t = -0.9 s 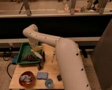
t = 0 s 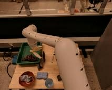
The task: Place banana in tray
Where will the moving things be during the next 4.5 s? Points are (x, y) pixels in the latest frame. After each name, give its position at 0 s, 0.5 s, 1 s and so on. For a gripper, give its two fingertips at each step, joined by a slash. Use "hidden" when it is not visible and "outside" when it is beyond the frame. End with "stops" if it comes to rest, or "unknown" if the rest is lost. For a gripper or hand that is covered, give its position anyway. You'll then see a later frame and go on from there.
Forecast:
robot's right gripper: (34, 51)/(33, 50) (34, 51)/(33, 51) (33, 51)/(33, 51) (33, 51)/(33, 51) (33, 52)/(32, 51) (32, 49)/(32, 49) (31, 48)/(31, 47) (31, 46)/(30, 46) (31, 46)/(31, 45) (34, 47)/(29, 44)

